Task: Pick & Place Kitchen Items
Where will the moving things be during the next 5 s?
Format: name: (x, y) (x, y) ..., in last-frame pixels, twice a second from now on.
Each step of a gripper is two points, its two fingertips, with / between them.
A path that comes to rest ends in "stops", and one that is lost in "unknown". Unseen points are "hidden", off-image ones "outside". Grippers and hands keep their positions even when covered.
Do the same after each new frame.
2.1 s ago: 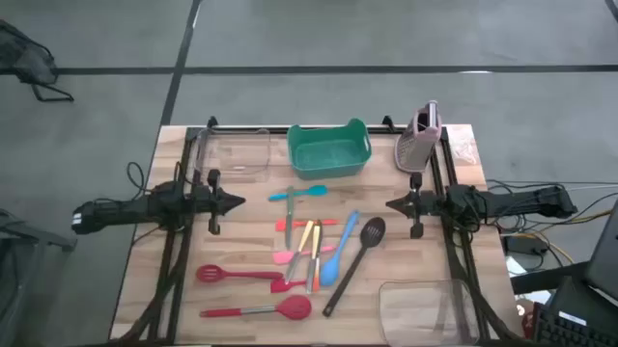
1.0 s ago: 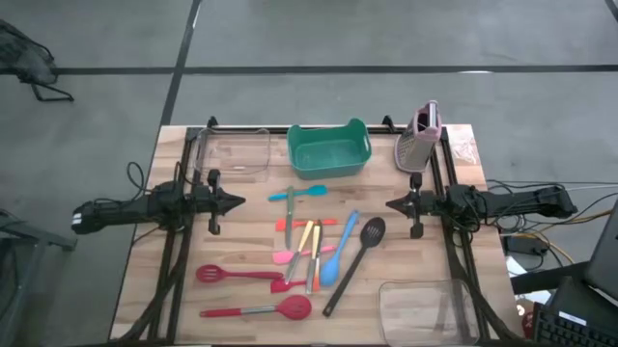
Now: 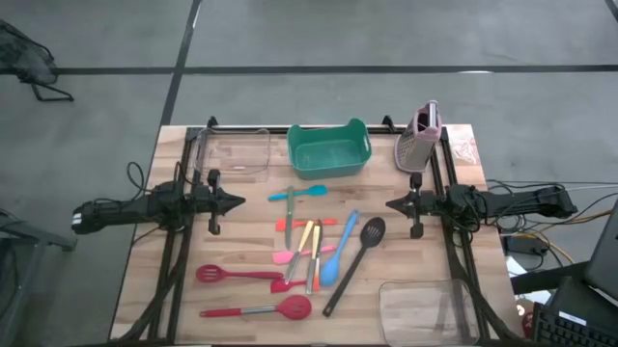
robot's right gripper: (385, 204)/(385, 203) (385, 204)/(385, 203) (385, 204)/(385, 203) (385, 204)/(385, 203) (385, 204)/(385, 203) (385, 202)/(385, 201) (393, 202)/(393, 201) (389, 207)/(389, 206) (359, 230)/(358, 229) (353, 258)/(351, 251) (359, 266)/(353, 254)

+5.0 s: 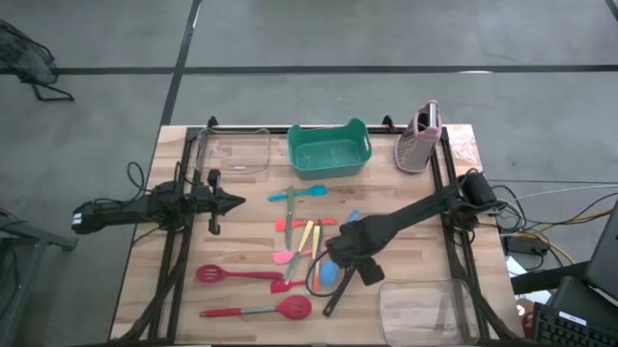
black slotted spoon: (356, 261) (356, 260) (353, 257) (353, 256) (336, 213) (322, 187) (323, 193) (323, 195) (323, 196) (322, 194) (321, 159)
green plastic basket: (329, 150) (329, 150) (329, 150) (329, 150) (329, 150) (329, 150) (329, 150) (329, 145) (328, 139) stops
robot's right gripper: (359, 266)/(353, 254) (359, 264)/(355, 255) (358, 261)/(356, 257) (357, 256)/(355, 252) (343, 207)/(342, 203) (323, 149)/(323, 147) (316, 184)/(316, 180) (316, 203)/(317, 191) (320, 201)/(320, 192) (319, 204)/(319, 200) (320, 196)/(320, 192)

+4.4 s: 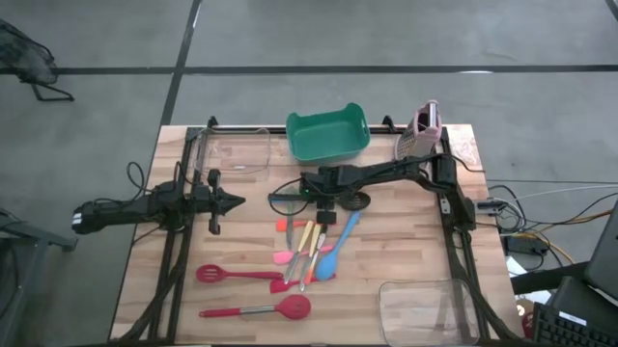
black slotted spoon: (323, 199) (321, 164) (319, 129) (320, 120) (321, 136) (320, 146) (323, 146) stops
green plastic basket: (328, 136) (328, 136) (328, 136) (330, 137) (332, 144) (333, 152) stops
robot's right gripper: (319, 203)/(319, 199) (321, 202)/(321, 198) (313, 138)/(315, 134) (317, 120)/(320, 117) (318, 141)/(320, 137) (323, 145)/(326, 141) (323, 148)/(325, 146) (314, 174)/(316, 167) (332, 227)/(328, 216) (339, 241)/(336, 232) (343, 247)/(338, 236)

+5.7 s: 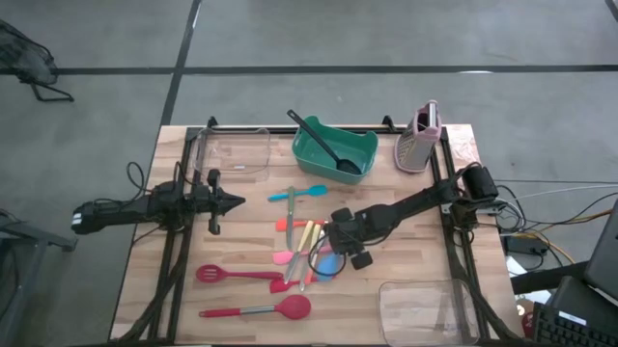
blue spoon: (338, 248) (333, 245) (332, 244) (332, 242) (332, 237) (332, 232) (332, 230) (332, 227) (333, 217) (334, 189) (335, 146)
yellow-handled knife: (310, 257) (301, 250) stops
robot's right gripper: (341, 246)/(339, 240) (333, 245)/(332, 242) (336, 245)/(335, 242) (337, 241)/(336, 239) (339, 230)/(338, 228) (339, 227)/(339, 225) (339, 227)/(338, 224) (339, 225)/(338, 222) (340, 216)/(339, 213) (344, 194)/(345, 191) (341, 146)/(342, 144)

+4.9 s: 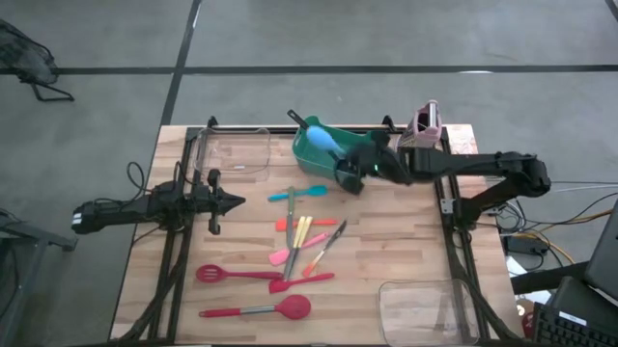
blue spoon: (336, 150) (330, 127) (328, 144) (326, 152) stops
red spoon with metal shaft: (261, 309) (261, 309) (261, 309) (261, 309) (261, 309) (261, 309) (261, 309) (261, 309) (263, 305) (269, 293) (278, 270)
robot's right gripper: (345, 154)/(346, 151) (331, 131)/(333, 129) (328, 140)/(331, 137) (314, 162)/(318, 154) (286, 237)/(286, 220) (271, 279)/(270, 259) (266, 311)/(263, 289) (269, 313)/(267, 296) (271, 306)/(271, 301) (279, 292)/(278, 287) (289, 272)/(288, 267)

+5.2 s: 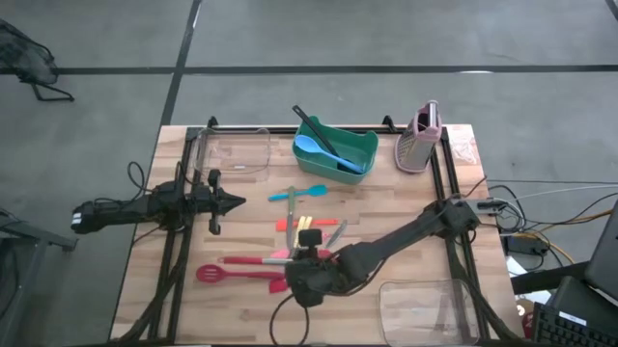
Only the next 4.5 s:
red spoon with metal shaft: (282, 261) (293, 239) (304, 211) (308, 204) (314, 184) (321, 158) (328, 132) (327, 133) (326, 138) (326, 139)
robot's right gripper: (294, 263)/(294, 257) (305, 242)/(305, 237) (312, 213)/(313, 209) (316, 200)/(317, 196) (325, 195)/(327, 191) (334, 141)/(338, 137) (336, 130)/(339, 127) (333, 136)/(336, 132) (331, 144)/(334, 140) (317, 168)/(320, 163)

